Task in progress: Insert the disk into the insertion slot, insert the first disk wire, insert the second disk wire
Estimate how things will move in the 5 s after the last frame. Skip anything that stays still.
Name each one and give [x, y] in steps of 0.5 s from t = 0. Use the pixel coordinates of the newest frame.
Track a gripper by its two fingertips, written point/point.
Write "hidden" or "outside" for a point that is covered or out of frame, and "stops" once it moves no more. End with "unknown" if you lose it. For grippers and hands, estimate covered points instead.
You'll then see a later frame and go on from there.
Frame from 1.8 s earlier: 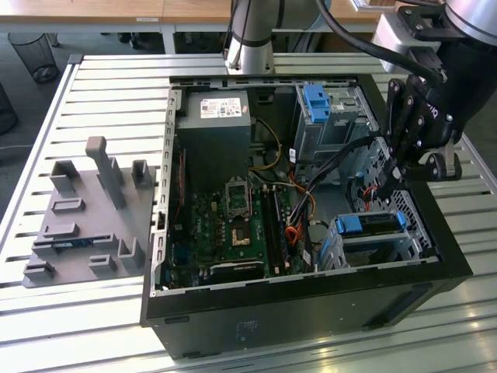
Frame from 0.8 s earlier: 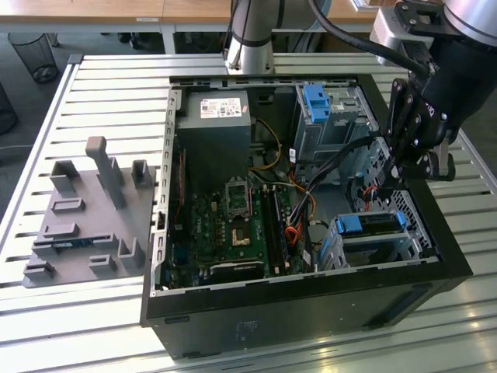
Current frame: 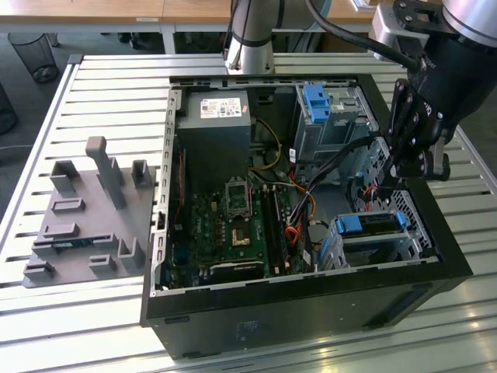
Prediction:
black two-finger gripper: [379, 183]/[383, 195] [378, 181]/[382, 193] [378, 179]/[381, 190] [376, 176]/[379, 187] [375, 174]/[378, 184] [374, 171]/[376, 182] [374, 170]/[375, 180] [373, 174]/[375, 184] [373, 179]/[376, 189] [375, 182]/[378, 192] [377, 185]/[380, 195]

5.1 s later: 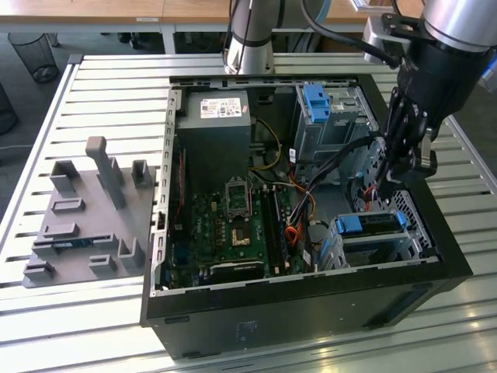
black two-finger gripper: [377, 186]/[381, 196] [378, 186]/[381, 196] [378, 186]/[381, 197] [378, 186]/[382, 197] [379, 187]/[383, 198] [379, 188]/[383, 199] [379, 189]/[383, 200] [378, 193]/[382, 200] [377, 196]/[381, 200] stops

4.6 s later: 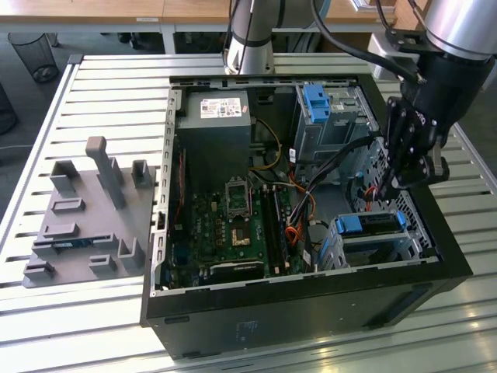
black disk power connector with red wires: [377, 195] [377, 197] [377, 198] [377, 199] [377, 201] [378, 204] [378, 207] [379, 209] stops
black two-finger gripper: [377, 196]/[381, 200] [378, 198]/[381, 202] [378, 200]/[381, 203] [378, 201]/[381, 205] [378, 203]/[381, 207] [378, 206]/[381, 210] [378, 209]/[381, 213] [379, 213]/[382, 217] stops

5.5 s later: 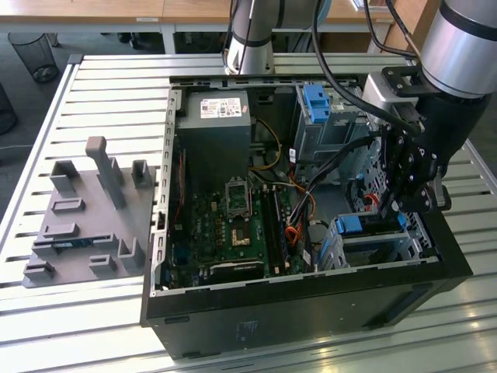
black two-finger gripper: [379, 217]/[382, 221] [378, 217]/[381, 221] [377, 218]/[381, 222] [377, 218]/[381, 222] [377, 217]/[381, 224] [378, 214]/[383, 221] [381, 210]/[385, 218] [381, 208]/[386, 216] stops

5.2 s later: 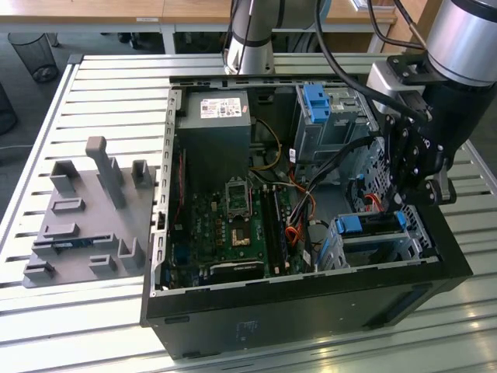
black two-finger gripper: [384, 206]/[388, 214] [384, 205]/[389, 213] [384, 204]/[388, 212] [381, 204]/[386, 212] [379, 204]/[383, 212] [375, 202]/[380, 209] [372, 198]/[377, 206] [366, 197]/[371, 205] [363, 196]/[367, 204] [361, 190]/[366, 198] [360, 184]/[365, 192]

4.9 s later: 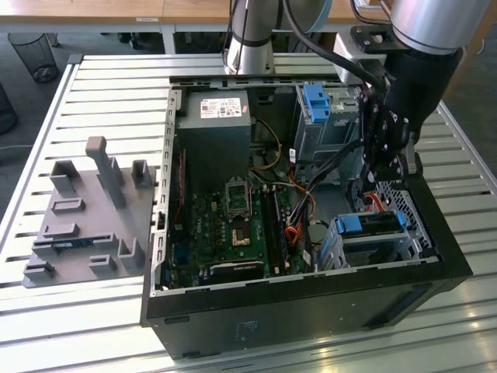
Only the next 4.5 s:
black two-finger gripper: [360, 185]/[365, 193] [358, 180]/[363, 187] [357, 176]/[361, 184] [356, 175]/[361, 183] [355, 174]/[360, 182] [354, 173]/[359, 181] [353, 176]/[358, 184] [352, 179]/[357, 187] [352, 182]/[357, 190] [351, 185]/[356, 192]

